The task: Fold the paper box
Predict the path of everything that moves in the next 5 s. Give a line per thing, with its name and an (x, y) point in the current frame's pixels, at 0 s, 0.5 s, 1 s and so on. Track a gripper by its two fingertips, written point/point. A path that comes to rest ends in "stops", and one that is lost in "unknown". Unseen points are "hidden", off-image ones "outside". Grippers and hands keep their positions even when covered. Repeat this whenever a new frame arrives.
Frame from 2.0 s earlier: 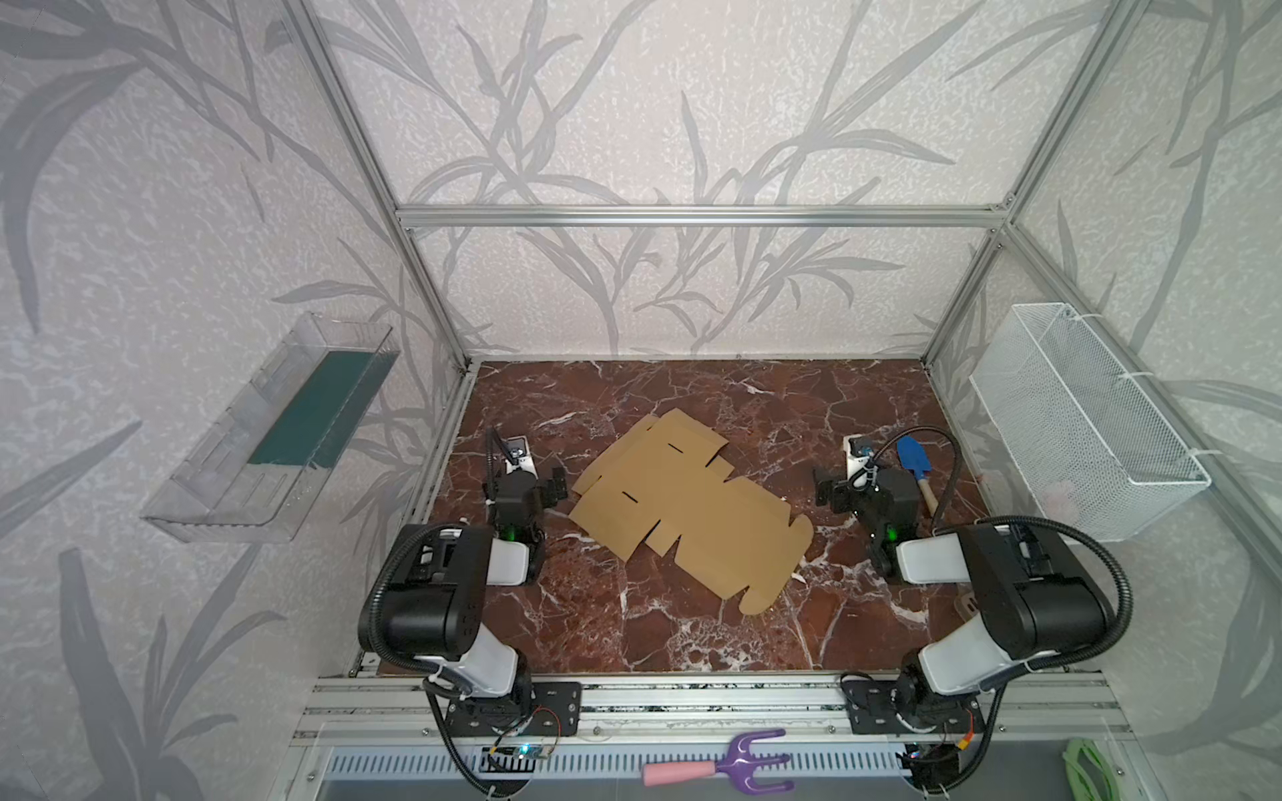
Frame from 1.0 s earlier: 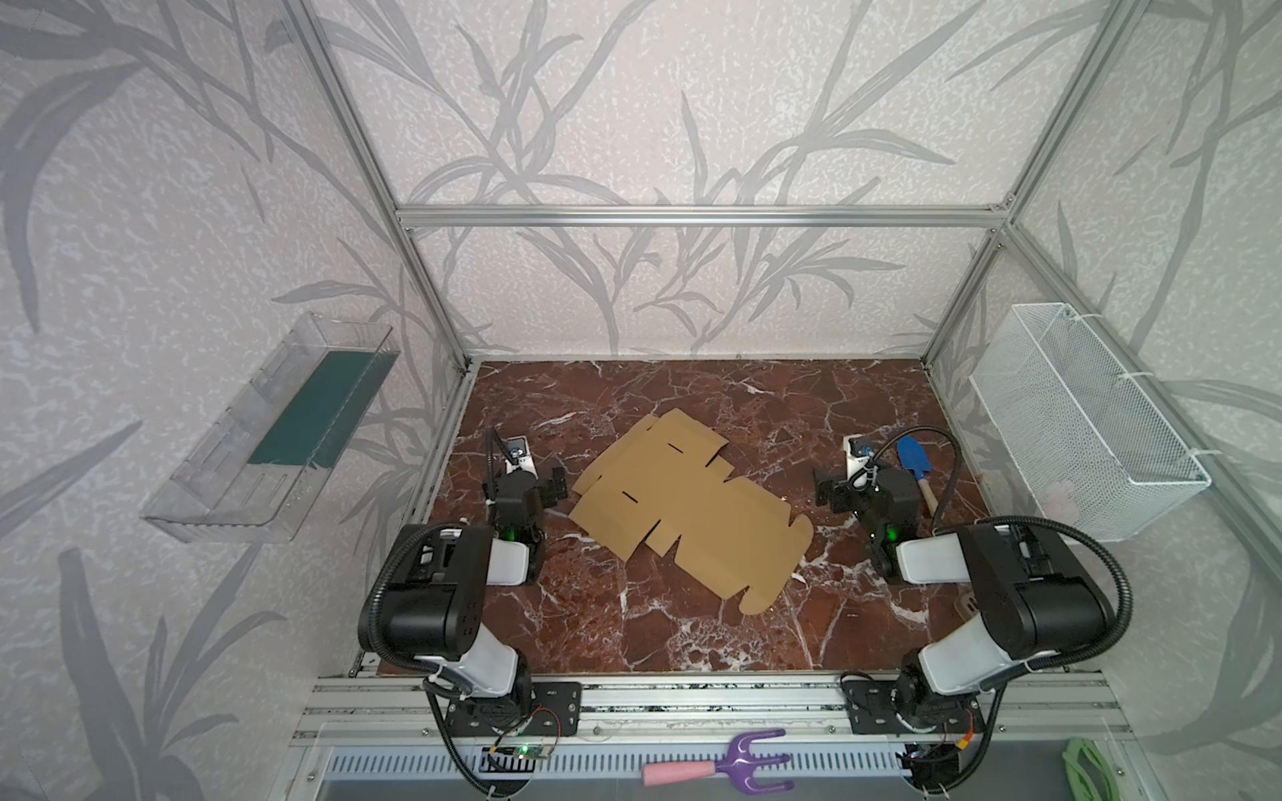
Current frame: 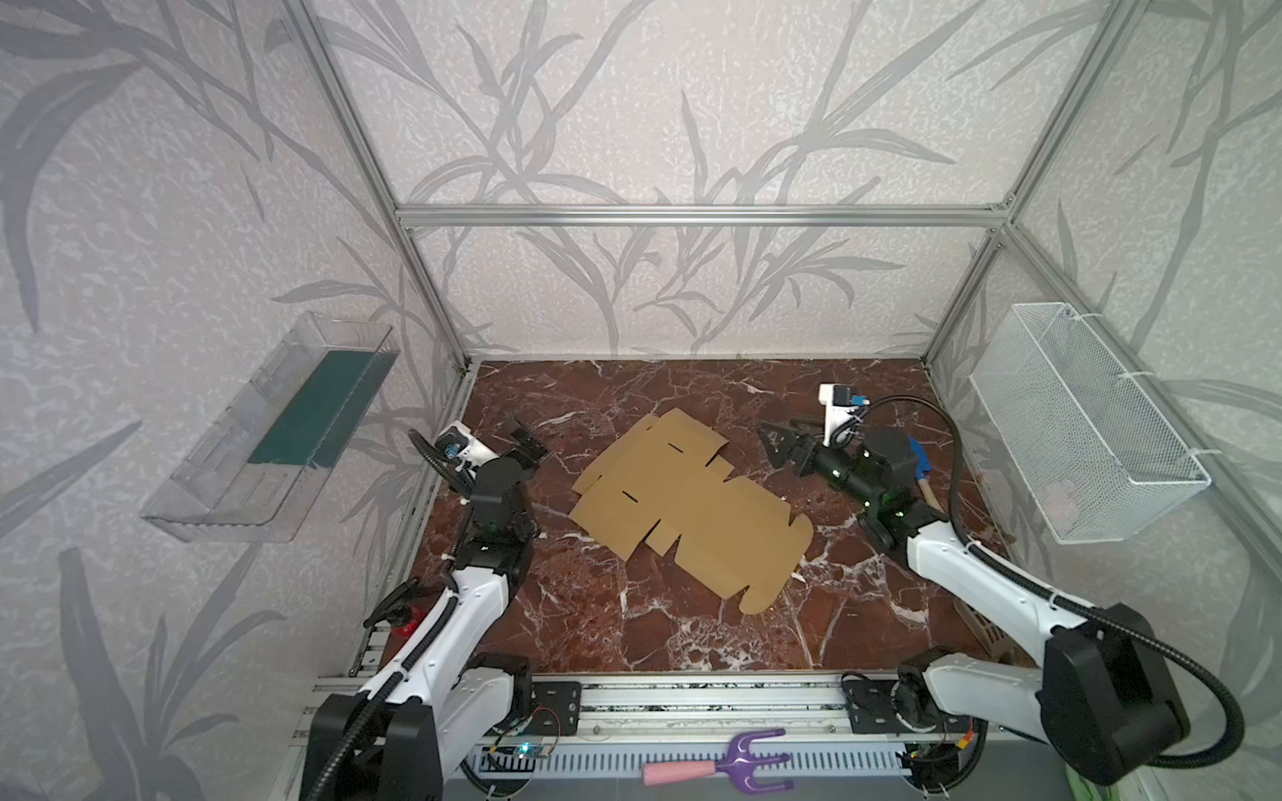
brown cardboard box blank: (689, 511) (689, 511) (689, 511) (689, 511) (690, 511) (693, 513) (697, 521) (700, 531) (707, 537) stops
robot's left gripper: (470, 452)/(514, 419) (531, 474)/(567, 445) (565, 493)/(596, 470) (561, 507)/(592, 484) (549, 511)/(580, 488) (551, 497)/(577, 474) (570, 492)/(593, 471) (581, 497)/(602, 477) (588, 517)/(609, 499) (589, 536)/(611, 518) (588, 545)/(610, 527)
robot's right gripper: (757, 425)/(789, 421) (677, 451)/(710, 442) (650, 477)/(674, 469) (626, 491)/(639, 484) (639, 504)/(646, 501) (645, 509)/(649, 506) (651, 520)/(654, 518) (653, 532)/(655, 530) (656, 542)/(658, 540) (668, 561)/(688, 548) (668, 577)/(689, 577)

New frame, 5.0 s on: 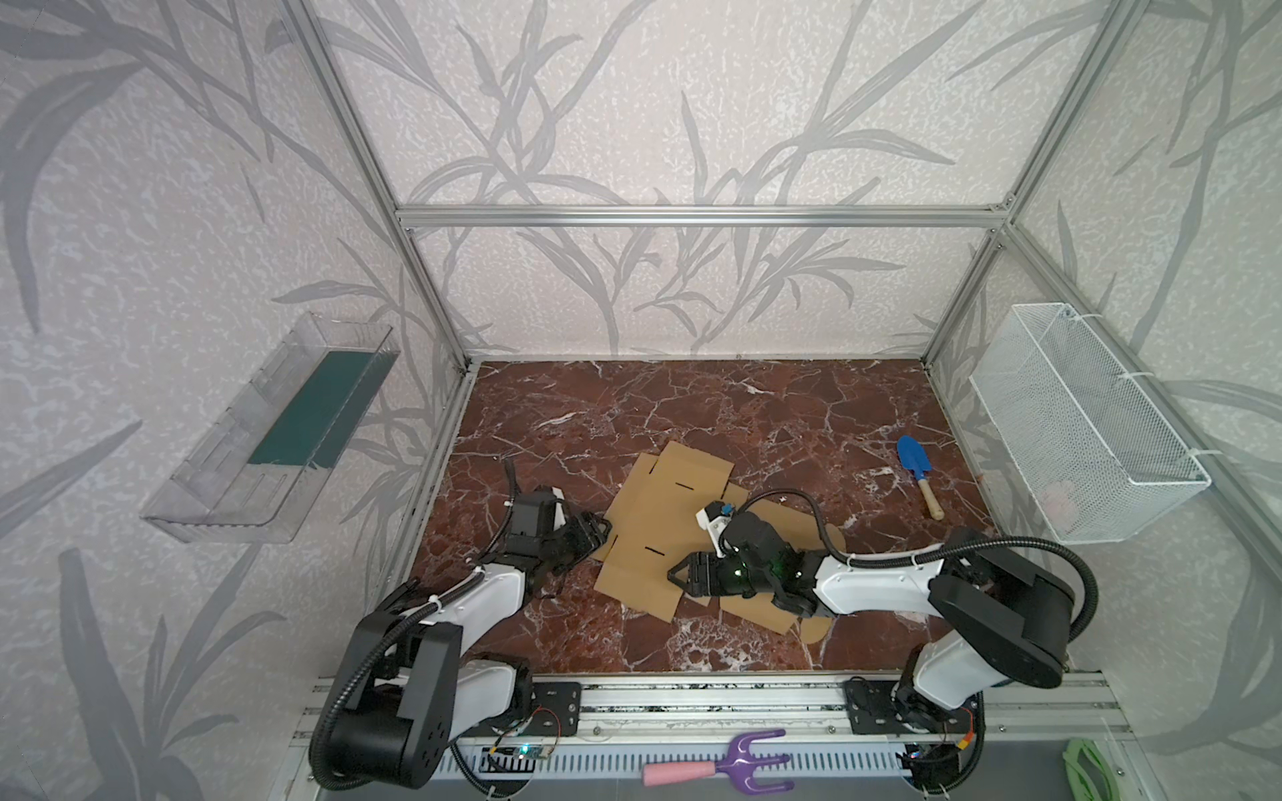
brown cardboard box blank: (713, 545) (713, 546) (713, 548) (713, 548) (710, 546) (708, 544) (701, 536) (700, 534) stops
robot's right gripper: (668, 577)/(689, 577) (667, 578)/(684, 584) (672, 579)/(690, 585) (669, 595)/(688, 601) (665, 597)/(676, 601) (661, 589)/(667, 591) (660, 572)/(665, 572) (661, 568)/(666, 567) stops

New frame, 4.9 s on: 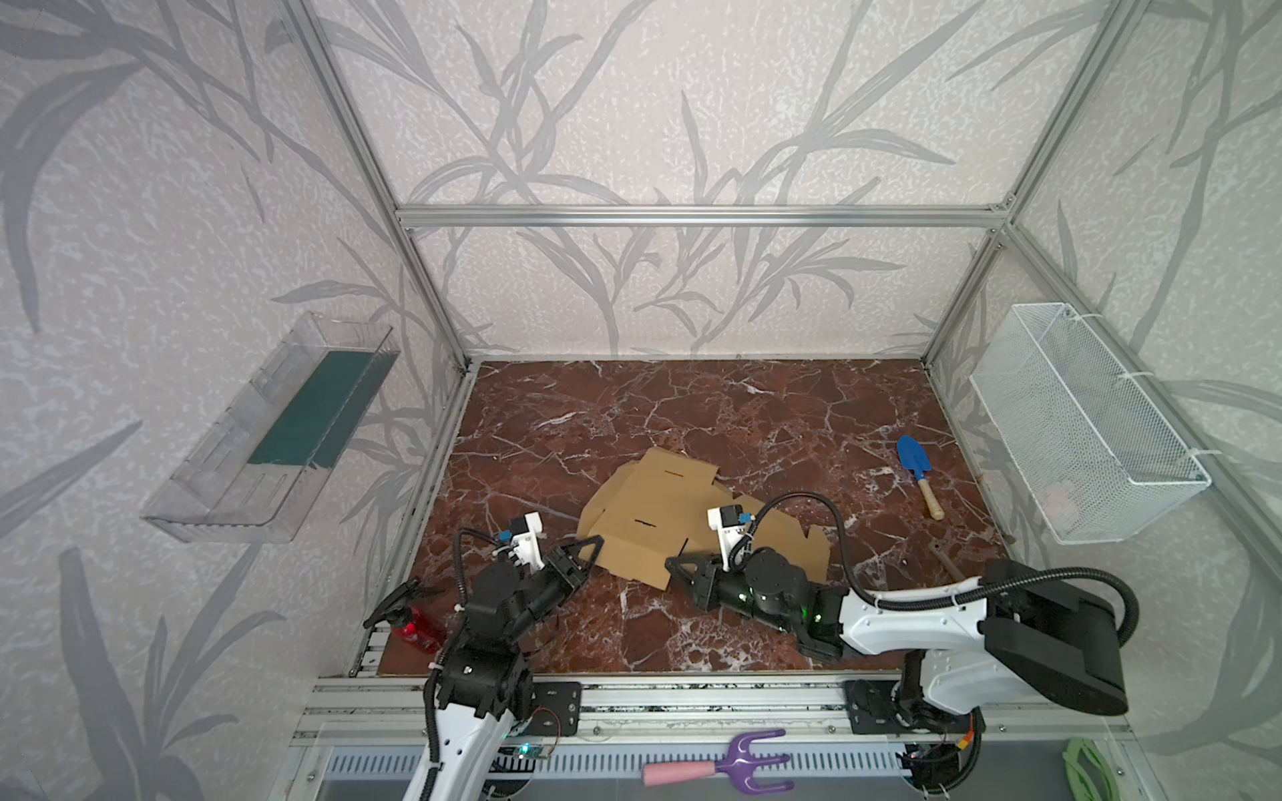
brown cardboard box blank: (695, 529) (680, 527) (624, 475) (622, 437) (646, 434) (669, 455) (667, 475) stops
robot's left gripper: (600, 544)/(603, 541) (594, 540)/(595, 538) (569, 454)/(570, 454) (653, 346)/(655, 346) (734, 411)/(735, 411) (762, 462)/(763, 463) (742, 506)/(748, 520) (687, 460)/(726, 502) (598, 485)/(650, 518) (594, 475)/(649, 504) (595, 476)/(650, 505)
robot's right gripper: (667, 562)/(671, 561) (673, 559)/(701, 550) (778, 536)/(810, 511) (842, 551)/(874, 524) (856, 552)/(894, 528) (868, 534)/(913, 513) (868, 525)/(912, 514) (813, 527)/(867, 515) (779, 493)/(827, 492) (755, 470)/(790, 467) (749, 459)/(774, 458)

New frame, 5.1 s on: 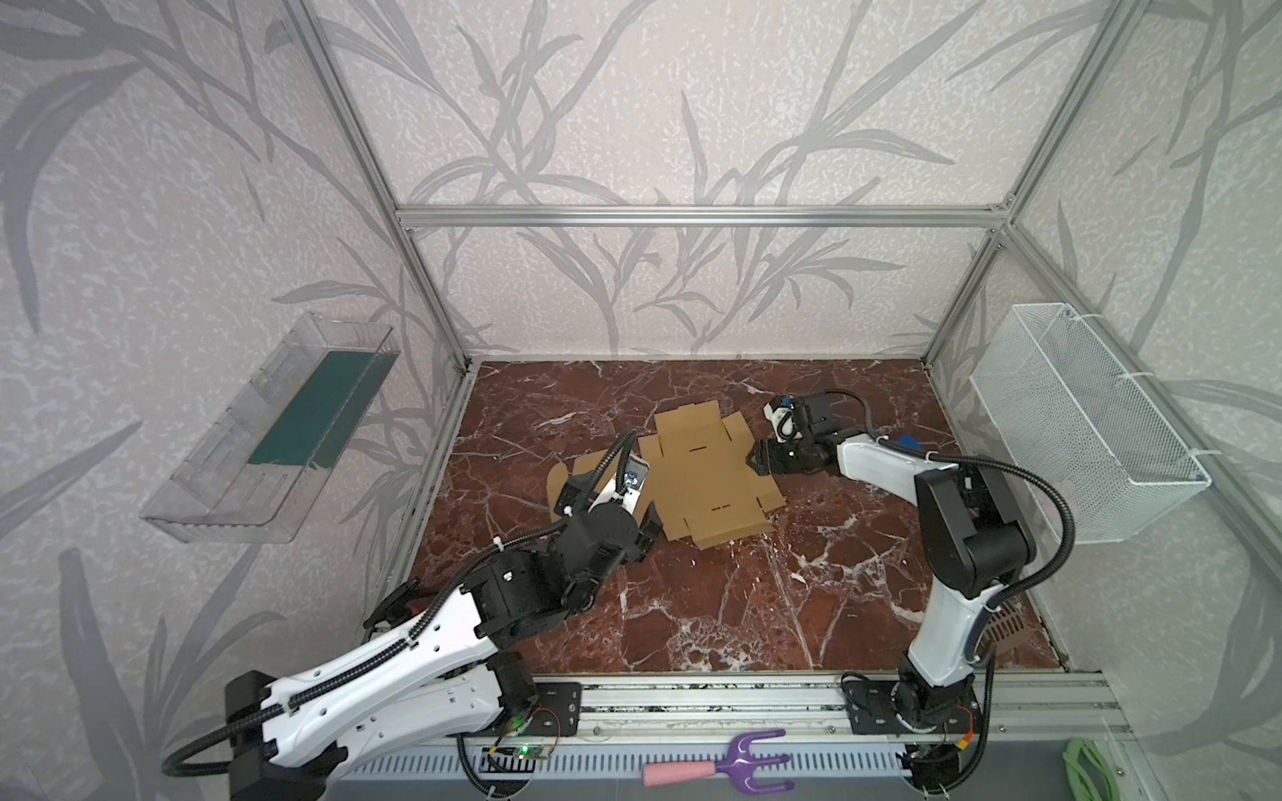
brown cardboard box blank: (675, 481) (674, 481) (672, 481) (669, 481) (667, 481) (687, 491) (705, 504) (704, 529) (707, 543) stops
robot's left gripper: (595, 475)/(650, 505) (595, 475)/(650, 504) (596, 475)/(652, 505) (597, 476)/(652, 506) (597, 477)/(652, 507) (595, 457)/(653, 489) (619, 443)/(668, 486) (629, 434)/(673, 477) (643, 438)/(665, 460) (654, 445)/(667, 459) (657, 442)/(666, 451)
robot's right gripper: (746, 460)/(771, 459) (745, 464)/(764, 463) (745, 472)/(756, 472) (745, 473)/(747, 473) (745, 463)/(746, 462) (762, 464)/(763, 463) (770, 475)/(772, 474) (768, 487)/(769, 485) (765, 493)/(766, 491) stops

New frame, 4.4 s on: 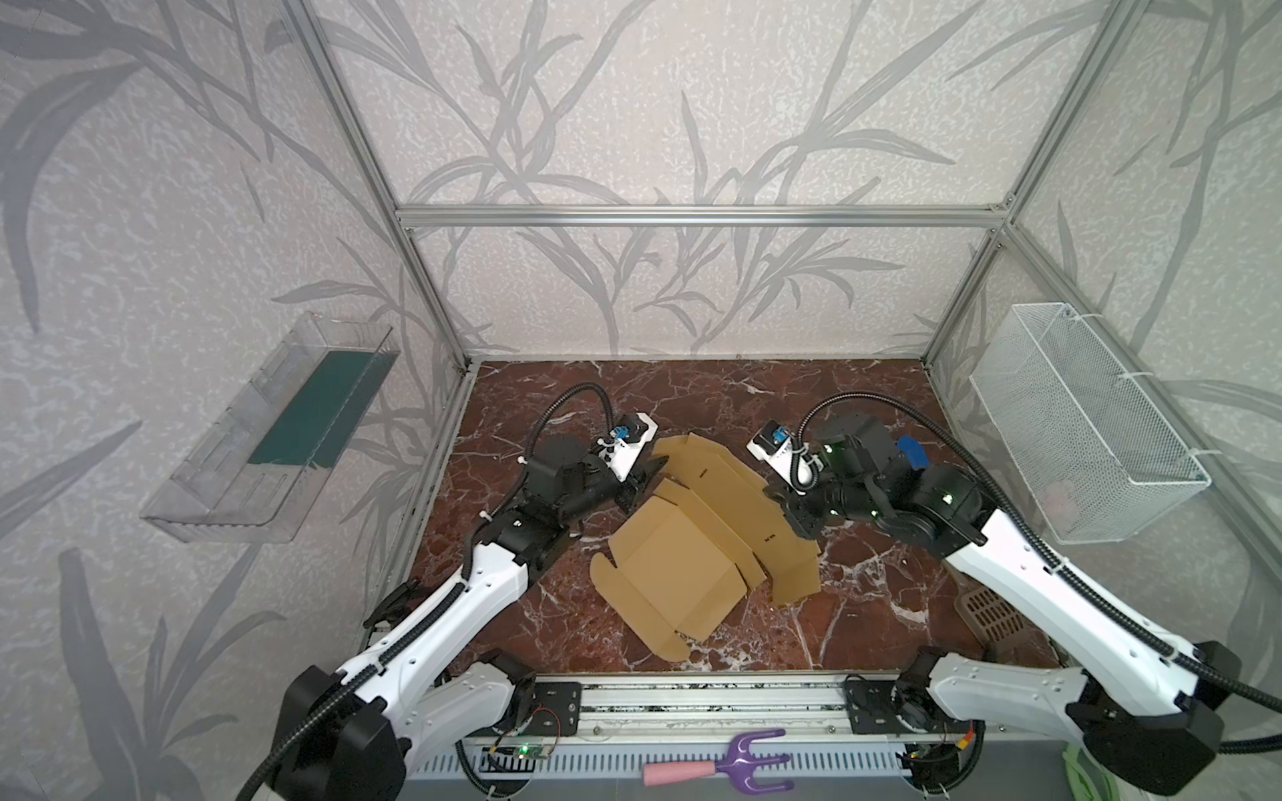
brown cardboard box blank: (707, 543) (706, 545) (705, 548) (702, 544) (699, 520) (703, 504) (716, 484) (741, 453) (755, 451) (775, 465) (779, 492)
robot's left gripper: (653, 445)/(666, 459) (657, 443)/(666, 453) (659, 445)/(664, 450) (662, 450)/(662, 450) (647, 430)/(648, 430) (660, 416)/(661, 416) (649, 408)/(650, 408) (655, 432)/(656, 432) (679, 450)/(680, 450) (713, 471)/(714, 472) (696, 498)/(697, 499)
robot's right gripper: (764, 493)/(765, 492) (761, 495)/(762, 494) (761, 496)/(762, 494) (759, 495)/(760, 494) (766, 487)/(805, 449) (799, 442)/(842, 432) (795, 432)/(817, 456) (786, 422)/(807, 452) (752, 420)/(771, 450) (772, 407)/(790, 438) (787, 424)/(804, 455)

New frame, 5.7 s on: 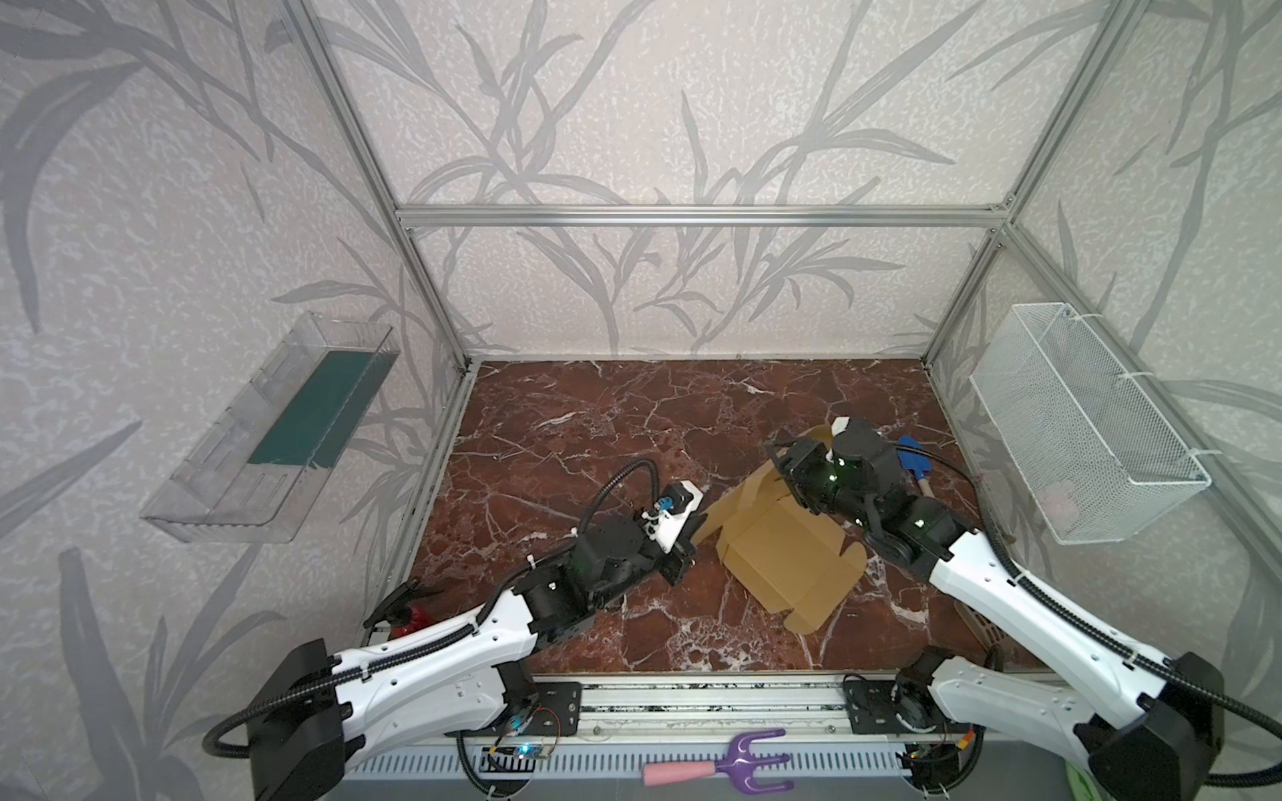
robot's left gripper: (705, 516)/(706, 517) (704, 517)/(705, 518) (705, 519)/(706, 520) (706, 521)/(707, 522) (690, 507)/(714, 529) (662, 506)/(690, 528) stops
robot's right gripper: (768, 444)/(779, 463) (770, 457)/(777, 468) (771, 463)/(775, 471) (772, 468)/(773, 470) (774, 473)/(774, 474) (775, 468)/(775, 469) (777, 467)/(778, 468) (778, 455)/(778, 456) (772, 474)/(773, 475) (767, 463)/(767, 464) (755, 462)/(755, 463)

